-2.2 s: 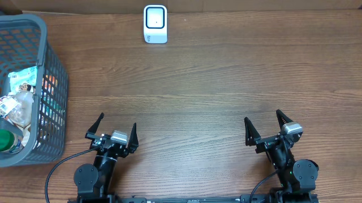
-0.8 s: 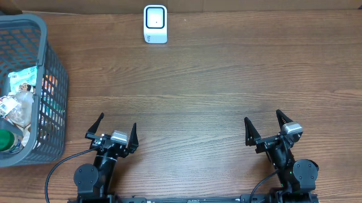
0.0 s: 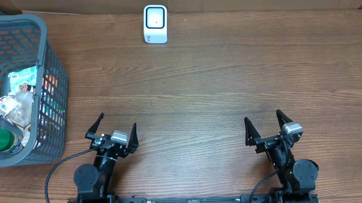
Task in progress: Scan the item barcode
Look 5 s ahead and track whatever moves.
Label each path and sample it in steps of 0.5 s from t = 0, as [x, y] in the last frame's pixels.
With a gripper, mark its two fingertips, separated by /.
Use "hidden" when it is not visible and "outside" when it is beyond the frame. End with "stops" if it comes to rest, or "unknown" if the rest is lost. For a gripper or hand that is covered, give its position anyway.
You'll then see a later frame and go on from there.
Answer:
robot's left gripper: [104, 114]/[134, 123] [104, 114]/[134, 123] [104, 114]/[134, 123] [103, 114]/[134, 123] [99, 111]/[131, 117] [92, 83]/[125, 85] [96, 66]/[126, 64] [26, 63]/[59, 43] outside/[2, 88] outside outside/[3, 115]

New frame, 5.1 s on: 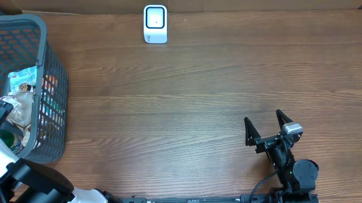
green-lidded jar: [10, 142] [10, 142] [10, 142] [10, 142] [10, 142] [10, 142] [10, 141] [11, 141] [12, 140] [6, 95] [37, 55]
robot's left gripper: outside/[2, 116] outside/[1, 116] outside outside/[5, 124] outside/[4, 127] outside/[10, 130] outside/[14, 129] outside/[10, 130] [1, 148]/[13, 131] outside [6, 44]/[26, 30]

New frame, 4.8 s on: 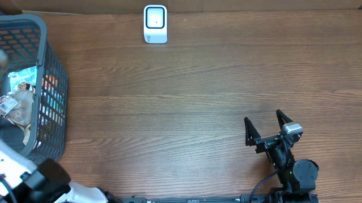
green-lidded jar: [1, 61] [92, 46] [144, 76] [164, 96] [173, 100] [177, 99] hidden hidden hidden [199, 100] [199, 100]
robot's left gripper: outside [72, 42]/[94, 35] [134, 72]/[153, 71] [153, 90]/[170, 92] [167, 91]/[183, 95] [167, 92]/[183, 96] [179, 89]/[194, 96] [190, 91]/[205, 103] [188, 89]/[207, 104] [175, 66]/[199, 76] [94, 37]/[127, 34]

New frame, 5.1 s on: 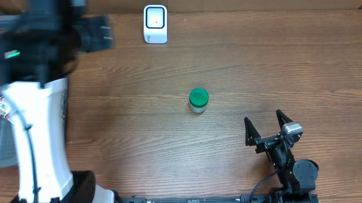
beige and brown snack pouch: [19, 111] hidden hidden hidden hidden [20, 105] [47, 102] [79, 98] [112, 95] [126, 103] [139, 111]
robot's left gripper: [66, 38]/[100, 30] outside [1, 110]/[19, 89] [30, 111]/[47, 98] [35, 115]/[39, 112] [25, 108]/[25, 108] outside [47, 45]/[47, 45] [113, 77]/[113, 77] [135, 101]/[135, 101] [146, 107]/[146, 107]

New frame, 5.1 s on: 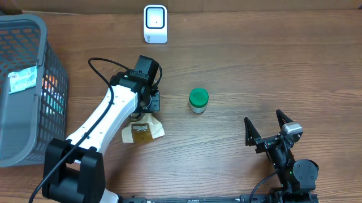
small teal tissue pack: [53, 105] [53, 105] [53, 105] [53, 105] [53, 105] [53, 104] [53, 104] [54, 107] [50, 109] [34, 93] [49, 86]
robot's left gripper: [145, 107]/[150, 107] [143, 88]/[161, 87] [65, 37]/[99, 27] outside outside/[15, 68] [29, 95]/[42, 83] [44, 100]/[56, 90] [53, 106]/[65, 98] [57, 108]/[57, 108] [32, 89]/[32, 88] [52, 62]/[54, 61]

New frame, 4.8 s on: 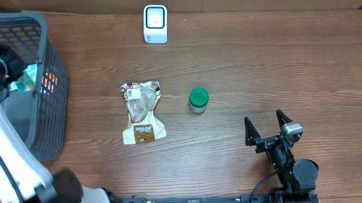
small teal tissue pack: [24, 83] [86, 92] [147, 101] [173, 108] [176, 113] [178, 117] stops
robot's left gripper: [20, 67]/[21, 67] [113, 63]/[114, 63] [168, 86]/[169, 86] [175, 98]/[187, 94] [163, 82]/[179, 77] [62, 33]/[87, 22] outside/[11, 46] [18, 73]/[33, 60] [32, 84]/[45, 73] [36, 84]/[49, 76] [43, 89]/[54, 82]

